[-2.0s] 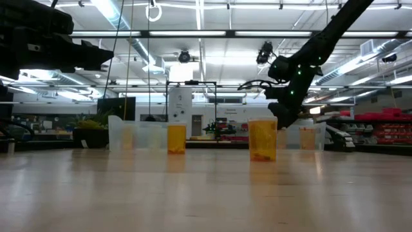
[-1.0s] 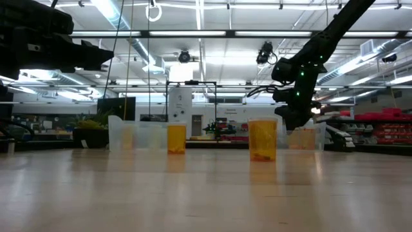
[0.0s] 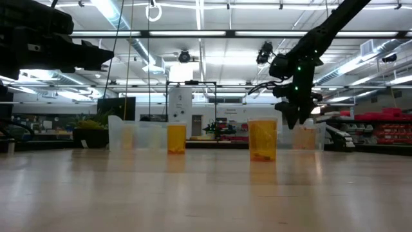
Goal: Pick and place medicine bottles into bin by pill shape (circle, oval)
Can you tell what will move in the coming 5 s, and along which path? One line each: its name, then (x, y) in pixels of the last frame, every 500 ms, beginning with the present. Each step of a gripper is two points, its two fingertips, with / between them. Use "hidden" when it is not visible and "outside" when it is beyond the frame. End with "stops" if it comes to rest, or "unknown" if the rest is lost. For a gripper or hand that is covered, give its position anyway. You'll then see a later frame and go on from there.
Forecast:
amber pill bottle: (176, 139) (176, 139) (176, 139) (176, 139) (176, 139) (176, 139) (177, 139) (183, 130) (206, 96) (237, 98) (257, 109)
robot's right gripper: (291, 129)/(301, 124) (254, 110)/(260, 106) (219, 103)/(221, 103) (176, 100)/(180, 100) (165, 114)/(167, 112) (168, 122)/(173, 120) (172, 129)/(178, 127) (180, 125)/(184, 123) (203, 82)/(207, 83) (235, 90)/(241, 90) (251, 99)/(259, 98)

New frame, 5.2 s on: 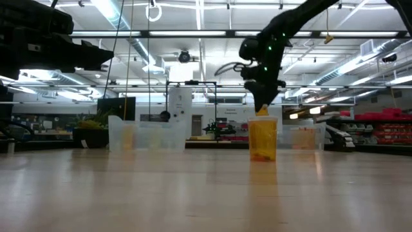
amber pill bottle: (263, 115) (271, 134) stops
robot's right gripper: (257, 111)/(264, 109) (268, 134)/(275, 131) (267, 134)/(274, 131) (267, 134)/(274, 131) (267, 134)/(274, 132) (266, 135)/(275, 131) (261, 124)/(270, 122) (246, 90)/(256, 89) (230, 80)/(237, 82) (225, 80)/(226, 86) (247, 91)/(236, 98)

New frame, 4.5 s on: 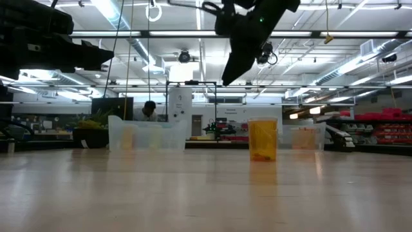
amber pill bottle: (263, 139) (263, 139) (263, 139) (263, 139) (261, 139) (259, 138) (256, 137) (261, 118) (267, 99) (272, 103) (277, 114)
robot's right gripper: (225, 80)/(226, 86) (247, 91)/(236, 98) (267, 115)/(252, 119) (269, 117)/(254, 121) (271, 127)/(257, 130) (269, 127)/(258, 129) (262, 127)/(255, 128) (260, 102)/(255, 103) (266, 86)/(266, 88) (273, 99)/(277, 99) (274, 109)/(279, 109)

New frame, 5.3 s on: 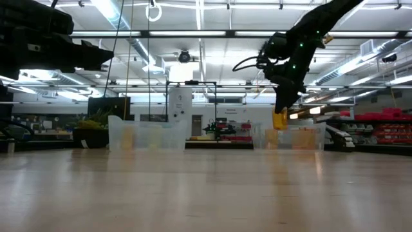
amber pill bottle: (280, 118) (286, 133) (288, 137) stops
robot's right gripper: (276, 113)/(281, 113) (283, 126)/(288, 126) (284, 131)/(289, 130) (281, 124)/(287, 123) (278, 97)/(284, 98) (282, 53)/(287, 60) (301, 32)/(297, 45) (306, 56)/(298, 67) (313, 63)/(303, 73) (315, 73)/(305, 82) (316, 74)/(305, 82)

